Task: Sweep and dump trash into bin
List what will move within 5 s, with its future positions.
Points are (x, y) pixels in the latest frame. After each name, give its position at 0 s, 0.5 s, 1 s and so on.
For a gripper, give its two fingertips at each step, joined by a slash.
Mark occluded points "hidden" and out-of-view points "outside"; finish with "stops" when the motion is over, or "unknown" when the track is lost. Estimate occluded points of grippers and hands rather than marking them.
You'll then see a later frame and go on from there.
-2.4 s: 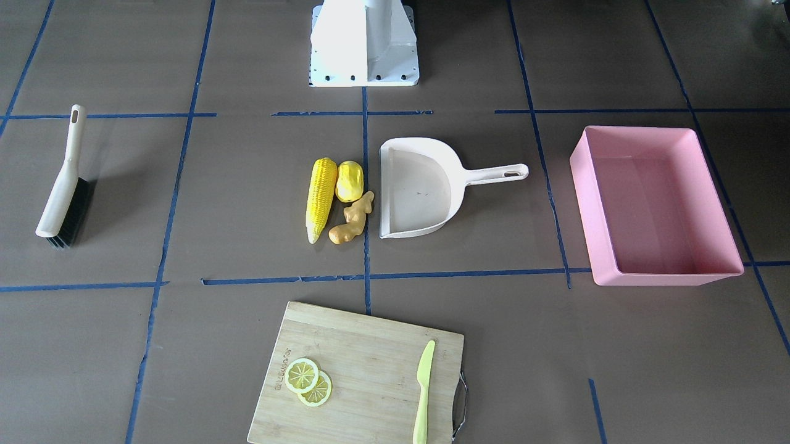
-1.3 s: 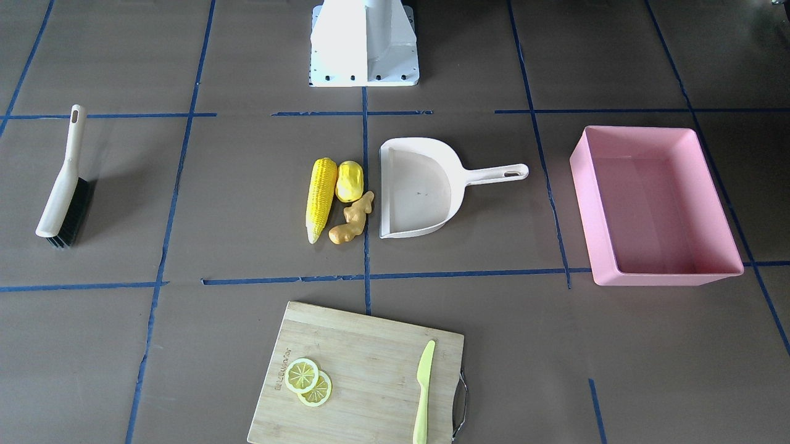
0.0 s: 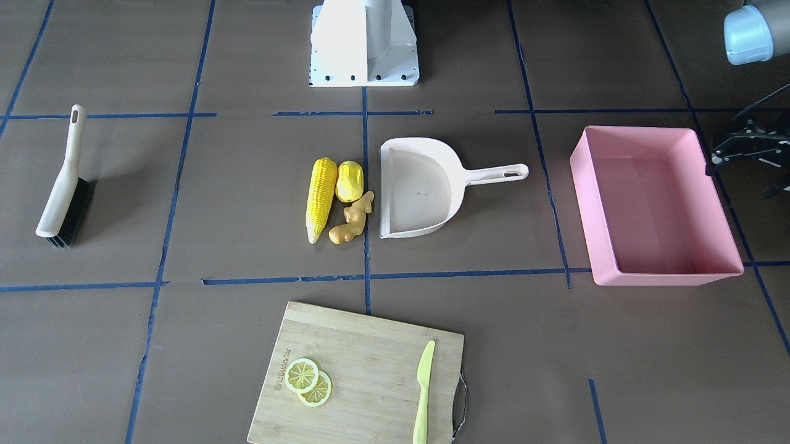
white brush with black bristles: (65, 187) (65, 187) (65, 187) (65, 187) (64, 187) (58, 186) (62, 182) (77, 180) (97, 180) (121, 178) (146, 176)
robot's left gripper: (762, 193)/(709, 172) (708, 197)/(658, 174) (686, 195)/(638, 170) (681, 196)/(633, 170) (681, 196)/(633, 171) (681, 196)/(633, 171) (672, 198)/(624, 171) (607, 190)/(567, 153) (559, 178)/(538, 135) (531, 180)/(517, 139) (506, 180)/(496, 140)
robot's right gripper: outside (33, 163)/outside (82, 150)/(41, 149) (92, 146)/(52, 143) (94, 149)/(57, 146) (90, 151)/(67, 149) (90, 148)/(78, 147) (102, 138)/(90, 138) (119, 140)/(107, 141) (149, 140)/(136, 140) (179, 135)/(166, 135)

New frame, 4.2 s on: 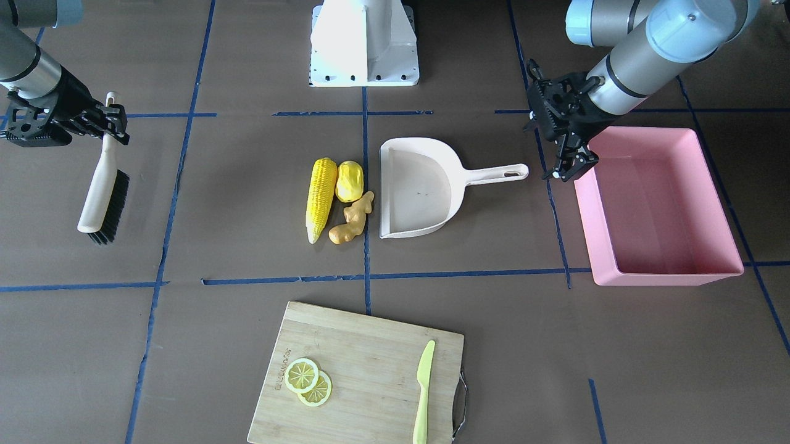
white brush with black bristles: (105, 180) (130, 177) (155, 175) (176, 172) (179, 171) (181, 170) (194, 166) (208, 162) (221, 159) (233, 160) (258, 167)
robot's left gripper: (546, 176)/(529, 133) (522, 179)/(509, 139) (497, 184)/(488, 145) (500, 199)/(493, 161) (495, 196)/(489, 158) (491, 195)/(487, 160) (499, 200)/(496, 182) (498, 196)/(495, 183) (503, 187)/(499, 174) (494, 181)/(491, 168) (490, 181)/(486, 168)
robot's right gripper: (128, 141)/(116, 142) (161, 138)/(149, 138) (186, 134)/(173, 133) (196, 131)/(183, 130) (199, 130)/(185, 130) (200, 129)/(186, 130) (206, 127)/(193, 127) (214, 125)/(200, 125) (235, 117)/(222, 117) (245, 118)/(232, 118) (269, 127)/(257, 127)

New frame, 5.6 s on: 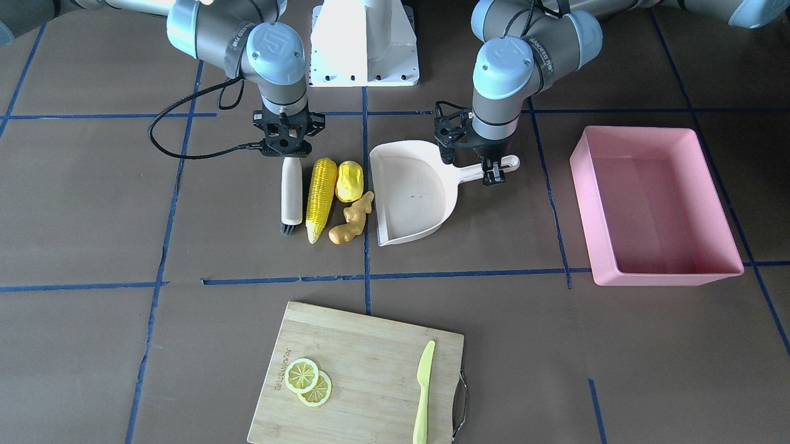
white brush with black bristles: (291, 176) (322, 173) (353, 169) (371, 166) (376, 163) (381, 159) (372, 154) (362, 148) (353, 142) (329, 145) (304, 149)
white dustpan: (421, 190) (418, 190) (416, 190) (414, 190) (411, 189) (409, 189) (408, 189) (407, 190) (406, 191) (398, 191) (389, 190)
yellow corn cob: (321, 199) (349, 199) (377, 199) (392, 198) (392, 196) (393, 195) (389, 195) (386, 196) (383, 196) (376, 197) (370, 197)
yellow oval potato: (349, 181) (377, 179) (405, 177) (418, 176) (416, 175) (414, 174) (412, 175) (410, 175) (409, 176) (402, 176) (395, 175)
brown ginger root: (353, 220) (379, 218) (405, 216) (418, 214) (418, 212) (417, 210) (416, 210) (415, 211) (414, 212) (407, 213) (400, 213)
robot's left gripper: (489, 181)/(486, 168) (488, 181)/(485, 168) (484, 182)/(481, 169) (480, 179)/(477, 167) (479, 178)/(475, 166) (476, 179)/(472, 167) (476, 180)/(472, 167) (476, 181)/(472, 168) (472, 182)/(469, 169) (467, 184)/(463, 172) (458, 182)/(453, 169)
robot's right gripper: (300, 139)/(288, 138) (338, 143)/(326, 143) (366, 138)/(355, 138) (384, 132)/(372, 133) (389, 129)/(377, 130) (388, 129)/(376, 130) (387, 126)/(375, 127) (376, 118)/(364, 119) (363, 112)/(350, 113) (339, 111)/(327, 111) (321, 119)/(308, 118)

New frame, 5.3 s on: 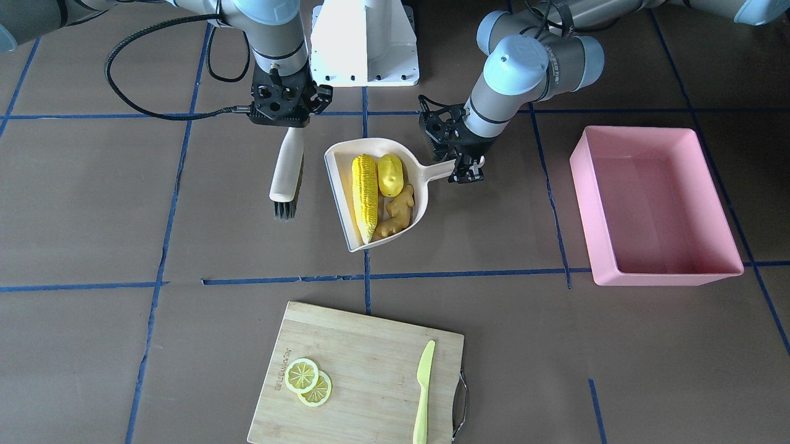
white brush with black bristles: (289, 152) (247, 152) (204, 152) (162, 152) (126, 154) (108, 155) (93, 155) stops
white dustpan: (384, 190) (409, 188) (435, 186) (460, 184) (537, 179) (623, 177) (710, 175) (741, 182) (761, 186) (774, 173) (786, 160)
yellow corn cob: (365, 197) (392, 196) (418, 195) (445, 194) (523, 188) (612, 185) (702, 183) (730, 191) (734, 201) (680, 212) (625, 223)
yellow oval potato: (390, 175) (416, 171) (442, 166) (467, 162) (544, 156) (630, 155) (716, 155) (749, 162) (761, 173) (717, 203) (673, 232)
brown ginger root: (396, 213) (425, 213) (453, 212) (482, 211) (562, 209) (652, 206) (744, 204) (774, 207) (780, 214) (728, 236) (675, 259)
robot's left gripper: (454, 180)/(449, 167) (461, 181)/(456, 168) (485, 180)/(478, 166) (534, 163)/(526, 148) (611, 157)/(601, 141) (705, 152)/(693, 137) (789, 154)/(776, 140) outside outside outside outside
robot's right gripper: (308, 119)/(295, 118) (265, 112)/(252, 111) (224, 109)/(210, 108) (182, 113)/(167, 113) (143, 115)/(128, 115) (126, 116)/(110, 115) (114, 115)/(99, 115) stops

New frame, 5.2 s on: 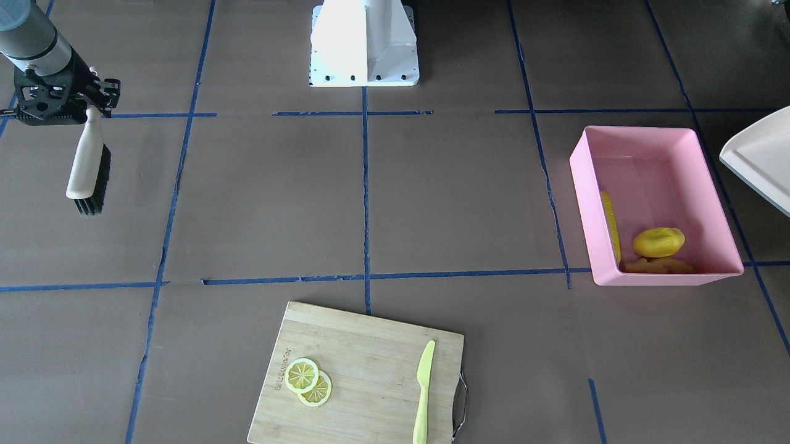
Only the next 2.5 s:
white brush with black bristles: (89, 153) (86, 156) (84, 159) (78, 164) (63, 177) (52, 186)
white dustpan: (789, 155) (759, 158) (728, 162) (690, 163) (626, 160) (578, 158)
robot's left gripper: outside outside outside (779, 106)/(761, 94) (692, 112)/(677, 100) (650, 116)/(637, 103)
robot's right gripper: (110, 114)/(95, 114) (109, 115)/(95, 115) (104, 114)/(90, 115) (99, 126)/(86, 127) (81, 139)/(68, 140) (79, 149)/(67, 149)

